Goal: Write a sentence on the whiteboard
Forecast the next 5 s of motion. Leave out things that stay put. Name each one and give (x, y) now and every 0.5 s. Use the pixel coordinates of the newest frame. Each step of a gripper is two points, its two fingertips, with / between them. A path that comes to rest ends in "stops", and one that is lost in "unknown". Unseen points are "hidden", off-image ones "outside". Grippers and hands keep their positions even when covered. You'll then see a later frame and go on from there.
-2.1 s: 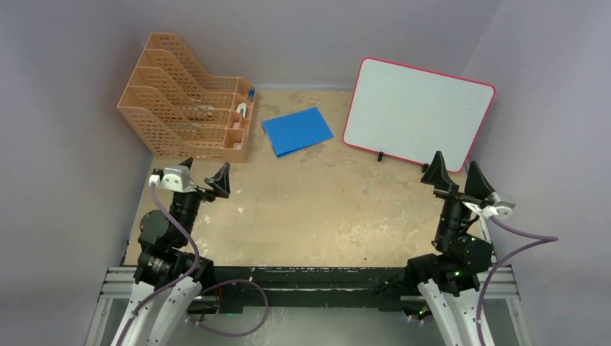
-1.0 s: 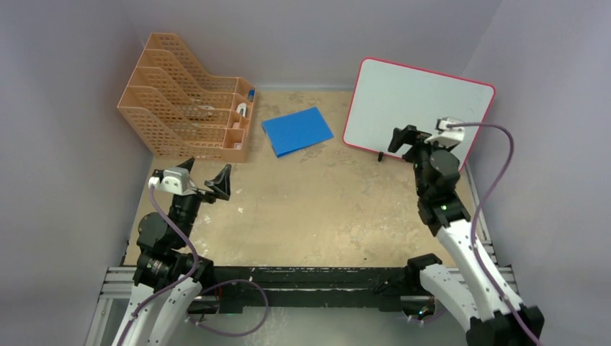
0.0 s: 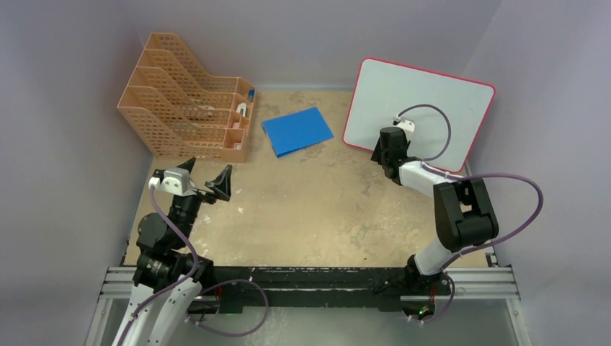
red-framed whiteboard: (417, 115) (417, 115) (416, 116) (408, 118) (365, 127) (323, 140) (312, 148) stops
robot's left gripper: (196, 157)/(230, 164) (196, 156)/(230, 164) (195, 155)/(230, 163) (196, 155)/(230, 163) (196, 155)/(230, 163) (196, 155)/(229, 162) (194, 154)/(228, 161) (193, 155)/(227, 160) (194, 144)/(229, 145) (179, 144)/(207, 132) (178, 170)/(200, 153)
robot's right gripper: (379, 152)/(391, 156) (377, 151)/(386, 154) (380, 151)/(382, 152) (371, 154)/(372, 154) (336, 169)/(338, 169) (307, 188)/(309, 188) (300, 198)/(302, 198) (301, 199)/(302, 199) (293, 191)/(308, 185) (313, 171)/(341, 163) (338, 162)/(368, 158)

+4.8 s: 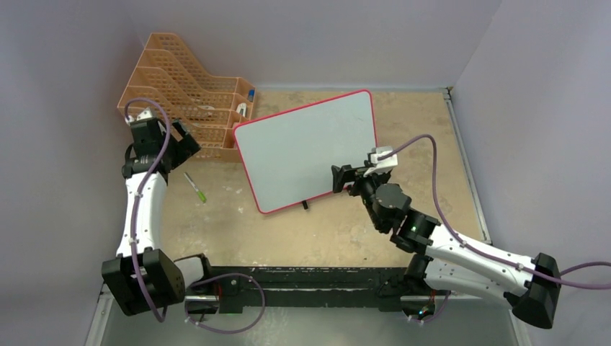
white marker pen: (194, 185) (194, 185) (194, 185) (194, 185) (192, 183) (190, 165) (211, 135) (244, 143) (271, 161) (279, 165) (280, 165)
green marker cap: (201, 197) (201, 197) (201, 197) (201, 197) (200, 194) (195, 175) (213, 153) (239, 162) (259, 173) hidden hidden
robot's left gripper: (174, 162)/(197, 145) (192, 193)/(210, 176) (197, 198)/(208, 188) (197, 198)/(203, 194) (199, 195)/(201, 194) (189, 172)/(191, 171) (208, 152)/(211, 152) (242, 164)/(244, 167) (263, 173)/(265, 176) (267, 169)/(269, 172) (268, 169)/(269, 172)
robot's right gripper: (333, 165)/(362, 160) (339, 161)/(369, 157) (338, 161)/(369, 157) (337, 161)/(368, 157) (335, 162)/(365, 157) (319, 155)/(350, 151) (306, 154)/(335, 142) (273, 157)/(299, 142) (268, 153)/(290, 138) (271, 165)/(285, 154) (276, 162)/(280, 159)

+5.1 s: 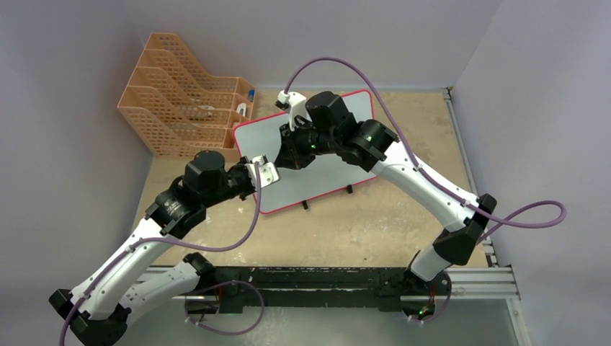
white marker pen: (281, 165) (285, 166) (293, 160) (308, 147) (322, 141) (329, 137) (330, 137) (329, 137) (331, 136) stops
robot's left gripper: (267, 169)/(269, 172) (267, 170)/(268, 174) (258, 175)/(260, 178) (244, 178)/(246, 181) (219, 164)/(222, 165) (206, 168)/(208, 167) (214, 196)/(217, 194) (214, 203)/(217, 201) (210, 204)/(223, 196) (217, 199)/(225, 193) (225, 189)/(233, 182)
robot's right gripper: (277, 161)/(278, 160) (279, 164)/(280, 163) (292, 157)/(293, 156) (310, 143)/(312, 142) (322, 136)/(324, 135) (330, 134)/(331, 133) (330, 134)/(332, 134) (329, 134)/(330, 133) (331, 133)/(332, 132) stops

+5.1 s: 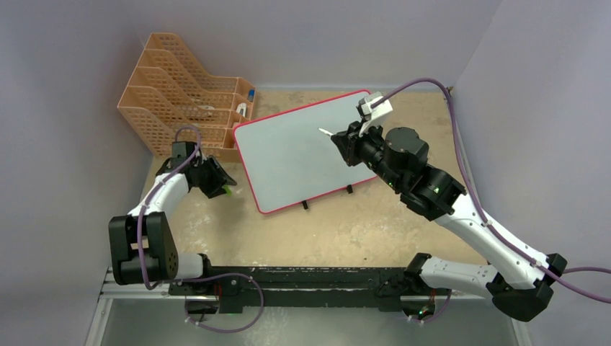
white marker pen: (334, 136) (336, 140) (339, 143) (341, 146) (340, 146) (339, 146) (335, 149) (328, 150) (321, 150) (313, 152) (305, 153)
green marker cap: (227, 190) (227, 191) (246, 200) hidden (261, 219) (262, 218) (260, 220) stops
robot's left gripper: (227, 189)/(234, 182) (225, 188)/(235, 179) (244, 195)/(256, 189) (252, 207)/(265, 202) (257, 216)/(271, 211) (262, 211)/(275, 207) (257, 209)/(271, 205) (249, 193)/(265, 189) (234, 165)/(246, 164) (237, 154)/(243, 154) (240, 150)/(243, 150)
robot's right gripper: (334, 133)/(336, 133) (336, 137)/(338, 136) (340, 141)/(341, 140) (343, 143)/(345, 142) (343, 144)/(344, 144) (341, 145)/(343, 144) (337, 146)/(339, 145) (329, 149)/(331, 148) (323, 150)/(325, 149) (314, 151)/(316, 150) (306, 152)/(307, 151)

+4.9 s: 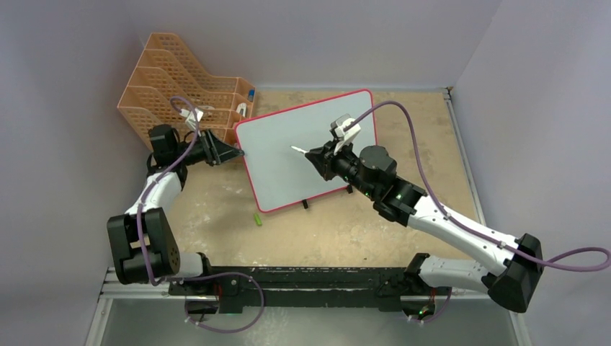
white marker pen: (306, 153) (300, 154) (294, 156) (288, 158) (281, 160) (279, 152) (272, 149) stops
robot's right gripper: (307, 152)/(308, 151) (301, 154)/(302, 153) (294, 155)/(295, 154) (288, 158)/(290, 157) (280, 159)/(282, 158) (277, 151)/(278, 150) (270, 148)/(271, 147) stops

